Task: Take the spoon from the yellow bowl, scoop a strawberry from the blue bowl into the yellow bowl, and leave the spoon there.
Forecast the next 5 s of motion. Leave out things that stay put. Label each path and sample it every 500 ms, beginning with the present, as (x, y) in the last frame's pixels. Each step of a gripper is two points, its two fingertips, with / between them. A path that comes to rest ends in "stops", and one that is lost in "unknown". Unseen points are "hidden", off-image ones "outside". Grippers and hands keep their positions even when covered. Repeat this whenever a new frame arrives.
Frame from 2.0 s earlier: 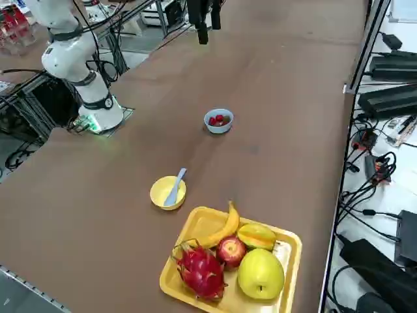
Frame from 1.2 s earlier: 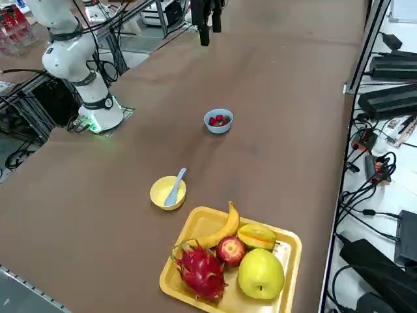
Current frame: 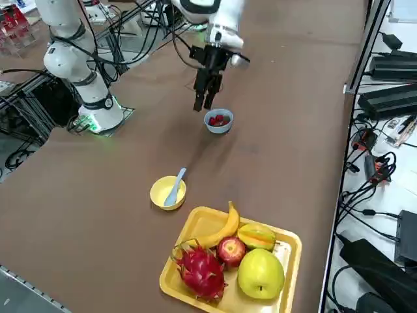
gripper: (197, 110)/(207, 109) (196, 131)/(207, 136) (191, 149)/(201, 157) (186, 159)/(194, 168) (183, 165)/(189, 174) (179, 165)/(184, 174) (179, 167)/(184, 175) (180, 168)/(185, 176) (179, 170)/(184, 178) stops

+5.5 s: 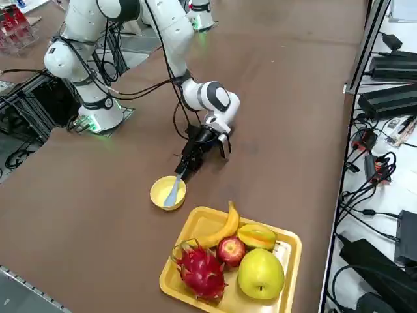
light blue spoon: (175, 188) (175, 188) (175, 188) (175, 188) (175, 188) (178, 183) (184, 171) (196, 145) (212, 104) (221, 98) (229, 93)
gripper: (177, 173)/(181, 179) (177, 173)/(180, 179) (177, 173)/(181, 179) (178, 172)/(181, 178) (178, 173)/(180, 177) (182, 172)/(182, 174) (189, 161)/(189, 163) (200, 129)/(201, 130) (214, 89)/(215, 89) (226, 84)/(227, 84) (230, 81)/(231, 81)

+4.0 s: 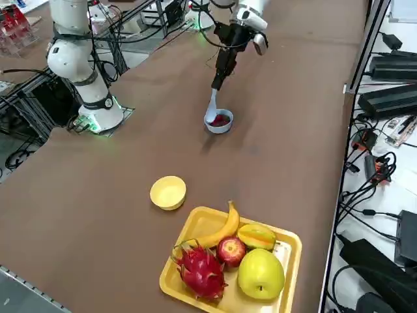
light blue spoon: (212, 104) (221, 98) (229, 93) (227, 98) (224, 104) (223, 107) (223, 109) stops
gripper: (214, 89)/(215, 89) (226, 84)/(227, 84) (230, 81)/(231, 81) (229, 87)/(229, 86) (223, 94)/(223, 93) (222, 95)/(222, 94) (223, 98)/(223, 97) (222, 101)/(222, 100) (221, 104)/(222, 102) (219, 102)/(220, 101) (219, 100)/(220, 100)

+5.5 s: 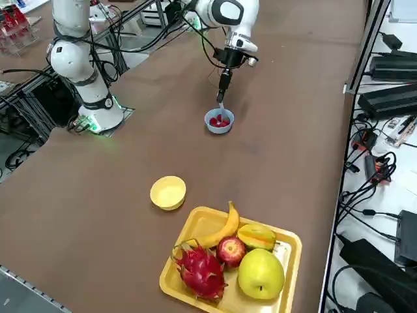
light blue spoon: (223, 112) (224, 111) (224, 111) (224, 111) (224, 111) (222, 111) (221, 111) (220, 109) (220, 106) (220, 103) (219, 100)
red strawberry: (226, 122) (226, 122) (227, 121) (226, 121) (226, 121) (225, 121) (224, 120) (223, 118) (222, 115) (222, 111) (220, 109)
gripper: (219, 102)/(219, 102) (219, 100)/(219, 101) (221, 99)/(221, 100) (222, 98)/(222, 98) (221, 100)/(221, 101) (221, 100)/(221, 101) (218, 99)/(218, 100) (217, 98)/(217, 99) (217, 95)/(217, 96) (216, 91)/(216, 93) (215, 84)/(215, 86)

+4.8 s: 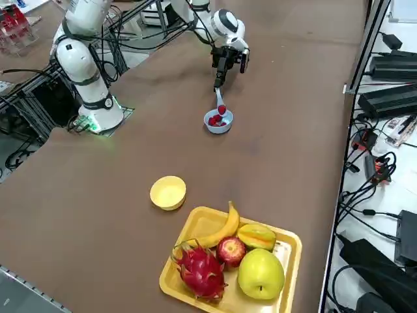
light blue spoon: (220, 101) (218, 98) (216, 96) (207, 113) (199, 130) (191, 144) (185, 153) (178, 163) (175, 170) (174, 173) (174, 177)
red strawberry: (222, 110) (219, 108) (217, 106) (207, 123) (197, 141) (189, 154) (182, 164) (175, 174) (171, 181) (169, 185) (169, 189)
gripper: (216, 88)/(216, 89) (213, 82)/(214, 84) (213, 82)/(213, 84) (210, 90)/(210, 92) (202, 111)/(202, 113) (192, 128)/(192, 130) (182, 140)/(182, 141) (180, 146)/(180, 147) (179, 155)/(179, 155) (178, 160)/(178, 160) (183, 162)/(181, 162)

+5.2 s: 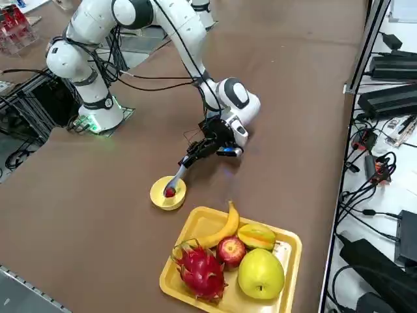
light blue spoon: (174, 179) (173, 180) (171, 181) (170, 181) (174, 186) stops
gripper: (183, 165)/(182, 165) (184, 166)/(183, 165) (187, 160)/(185, 160) (179, 165)/(178, 165) (178, 168)/(178, 168) (180, 174)/(181, 175) (184, 170)/(184, 174) (192, 159)/(192, 167) (204, 143)/(204, 151) (210, 124)/(214, 131) (212, 103)/(220, 105)

